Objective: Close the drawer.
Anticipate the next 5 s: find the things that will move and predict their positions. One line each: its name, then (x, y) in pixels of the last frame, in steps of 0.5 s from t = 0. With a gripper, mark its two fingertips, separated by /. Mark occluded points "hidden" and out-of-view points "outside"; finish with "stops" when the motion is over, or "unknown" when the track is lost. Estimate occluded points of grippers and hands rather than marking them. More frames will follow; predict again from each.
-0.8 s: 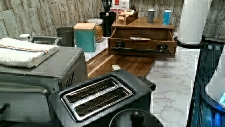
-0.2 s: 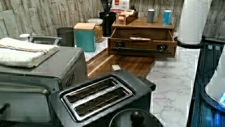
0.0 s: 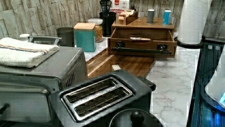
wooden drawer with black handle: (142, 43) (142, 43) (142, 43) (142, 43) (142, 43) (142, 43) (142, 41) (142, 38) (142, 35) stops
black robot gripper: (107, 17)/(106, 13) (109, 26)/(109, 21) (115, 39)/(114, 34) (131, 58)/(130, 53) (139, 63)/(139, 60) (143, 62)/(143, 60) (142, 55)/(142, 53) (140, 48)/(140, 47) (138, 43)/(138, 41) (138, 40)/(138, 39) (138, 40)/(138, 39)

